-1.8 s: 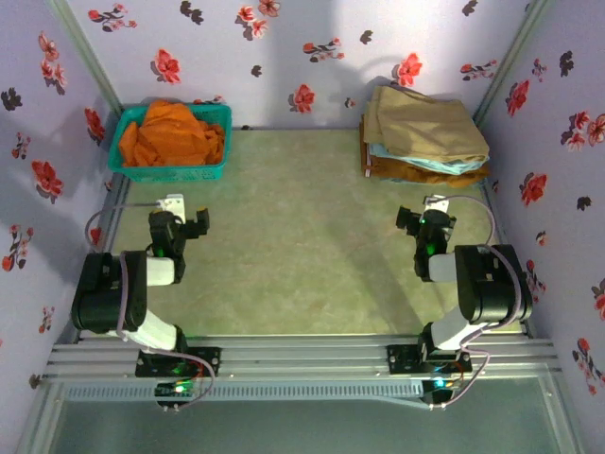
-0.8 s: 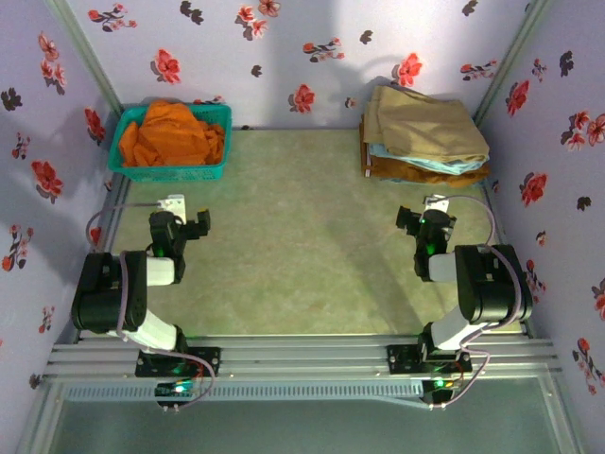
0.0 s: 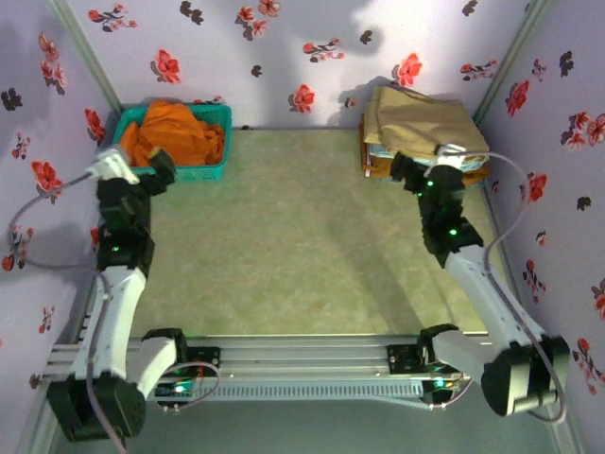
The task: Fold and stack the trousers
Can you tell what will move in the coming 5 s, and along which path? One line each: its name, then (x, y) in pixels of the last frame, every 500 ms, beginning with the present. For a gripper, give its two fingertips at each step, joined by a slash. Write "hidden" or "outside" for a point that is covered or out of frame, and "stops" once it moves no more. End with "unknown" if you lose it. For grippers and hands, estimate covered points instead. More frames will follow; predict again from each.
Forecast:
orange trousers: (171, 136) (171, 136) (171, 136) (171, 137) (171, 136) (223, 137) (272, 155) (256, 219) (257, 219) (257, 219) (262, 218)
robot's left gripper: (120, 167)/(156, 151) (119, 143)/(146, 119) (175, 141)/(201, 125) (185, 146)/(207, 137) (194, 140)/(194, 140) (220, 58)/(220, 59) (276, 132)/(276, 132) (231, 219)/(261, 234) (155, 213)/(189, 194) (196, 204)/(223, 188) (212, 196)/(225, 189)
robot's right gripper: (406, 155)/(441, 166) (390, 197)/(417, 213) (377, 203)/(403, 218) (371, 210)/(397, 225) (371, 203)/(396, 219) (373, 198)/(398, 214) (376, 199)/(401, 215) (375, 205)/(401, 221) (317, 214)/(347, 218) (324, 217)/(355, 221) (342, 216)/(371, 224)

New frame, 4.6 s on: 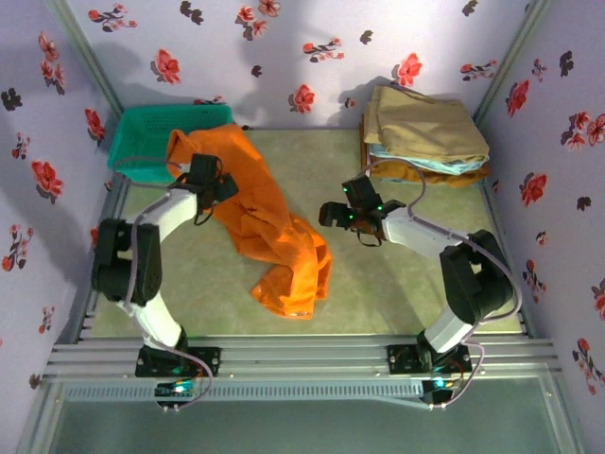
orange trousers: (257, 219) (263, 218) (269, 216) (280, 213) (295, 212) (300, 214) (302, 214) stops
robot's left gripper: (200, 201)/(227, 186) (214, 195)/(222, 191) (223, 175)/(223, 175) (294, 137)/(295, 137) (371, 181)/(377, 189) (267, 197)/(303, 212) (239, 274)/(272, 276) (266, 286)/(273, 286) (265, 278)/(265, 278) (283, 281)/(315, 294) (289, 277)/(290, 278)
robot's right gripper: (327, 216)/(357, 221) (344, 215)/(373, 224) (347, 208)/(376, 218) (356, 204)/(385, 215) (390, 205)/(416, 224) (397, 209)/(423, 229) (392, 210)/(423, 226) (398, 215)/(425, 235) (387, 235)/(398, 246) (395, 223)/(396, 223) (400, 222)/(401, 223)

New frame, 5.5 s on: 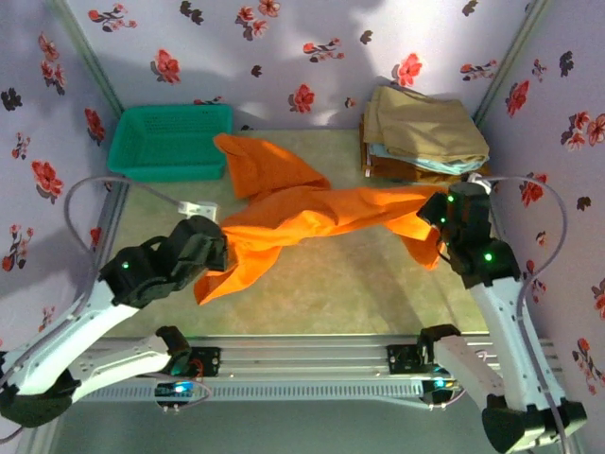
orange trousers: (306, 212) (313, 227) (313, 223) (307, 219) (305, 219) (305, 228) (307, 249) (308, 262) (304, 253) (302, 247) (302, 245)
robot's left gripper: (218, 237)/(220, 237) (193, 232)/(194, 232) (174, 221)/(193, 212) (194, 265)/(225, 252) (223, 277)/(247, 267) (228, 261)/(228, 261) (211, 235)/(211, 235) (197, 227)/(197, 227) (172, 194)/(200, 175) (243, 269)/(257, 264) (240, 269)/(241, 268)
robot's right gripper: (436, 199)/(437, 199) (455, 204)/(456, 205) (376, 142)/(391, 149) (364, 221)/(389, 232) (358, 243)/(367, 249) (364, 234)/(364, 234) (395, 214)/(395, 214) (397, 190)/(398, 190) (349, 143)/(369, 154) (382, 242)/(404, 253) (390, 261)/(392, 262)

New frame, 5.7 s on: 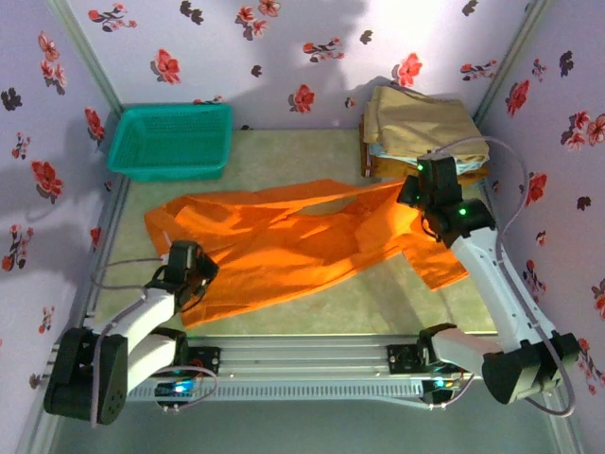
orange trousers: (301, 242) (304, 241) (299, 233) (298, 234) (296, 232) (290, 226) (287, 225) (284, 224) (285, 226) (285, 226) (294, 227)
robot's left gripper: (212, 267)/(212, 267) (182, 264)/(182, 264) (164, 242)/(164, 242) (208, 243)/(217, 231) (217, 268)/(226, 257) (202, 263)/(209, 252) (179, 263)/(184, 253) (191, 256)/(196, 247) (216, 249)/(227, 238) (216, 262)/(228, 250) (217, 260)/(228, 249)
robot's right gripper: (416, 186)/(417, 187) (431, 181)/(432, 181) (407, 123)/(419, 125) (386, 187)/(407, 191) (375, 277)/(397, 281) (379, 286)/(381, 286) (385, 235)/(386, 235) (458, 204)/(475, 219) (410, 221)/(429, 233) (405, 248)/(405, 249) (477, 234)/(484, 241)

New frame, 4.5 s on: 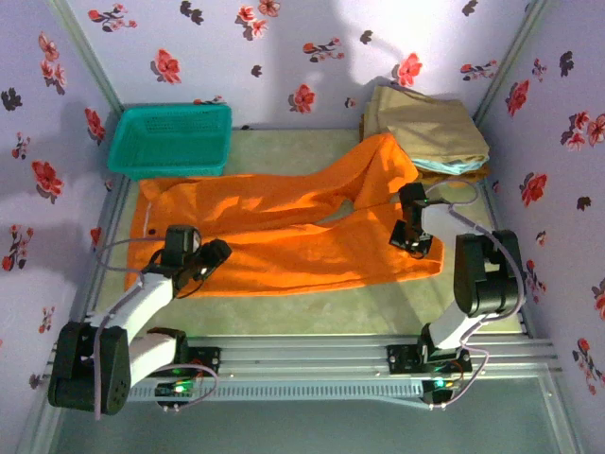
orange trousers: (285, 226) (295, 227) (298, 227) (299, 231) (302, 237) (297, 240) (288, 243) (282, 248) stops
robot's left gripper: (216, 261)/(228, 250) (216, 259)/(228, 248) (215, 249)/(228, 237) (212, 274)/(222, 261) (209, 291)/(218, 278) (198, 242)/(205, 229) (169, 252)/(170, 239) (165, 257)/(167, 239) (184, 261)/(190, 242) (185, 269)/(192, 249) (186, 269)/(192, 249)
robot's right gripper: (405, 248)/(406, 248) (485, 233)/(494, 244) (402, 231)/(406, 234) (353, 268)/(353, 268) (374, 292)/(374, 292) (386, 248)/(386, 248) (390, 267)/(392, 268) (358, 225)/(374, 236) (352, 230)/(365, 238) (355, 221)/(369, 229) (364, 222)/(367, 223)

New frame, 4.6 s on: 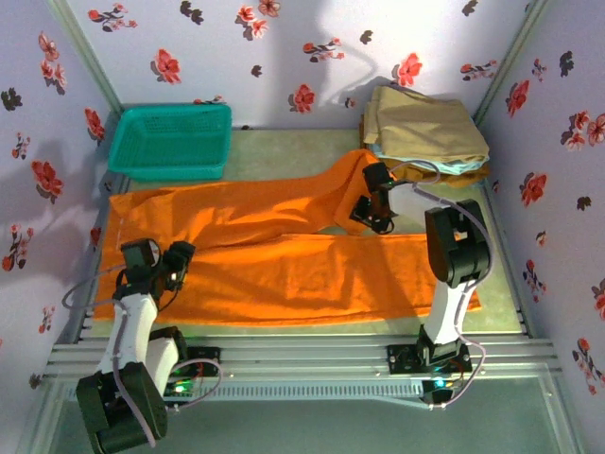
orange trousers: (282, 248) (282, 248) (283, 249) (286, 253) (285, 254) (285, 257) (285, 265) (284, 265) (282, 267) (284, 266) (287, 264)
robot's left gripper: (186, 269)/(192, 249) (186, 269)/(192, 249) (187, 259)/(193, 240) (204, 239)/(215, 222) (219, 265)/(232, 249) (211, 283)/(222, 266) (204, 269)/(216, 250) (207, 246)/(217, 227) (193, 245)/(196, 225) (198, 244)/(203, 224) (208, 238)/(214, 219)
robot's right gripper: (356, 220)/(368, 226) (369, 217)/(371, 219) (430, 208)/(433, 210) (446, 196)/(467, 210) (358, 235)/(377, 243) (358, 260)/(376, 269) (379, 218)/(398, 230) (400, 218)/(413, 231) (393, 224)/(407, 239) (395, 219)/(409, 232) (407, 209)/(418, 224)

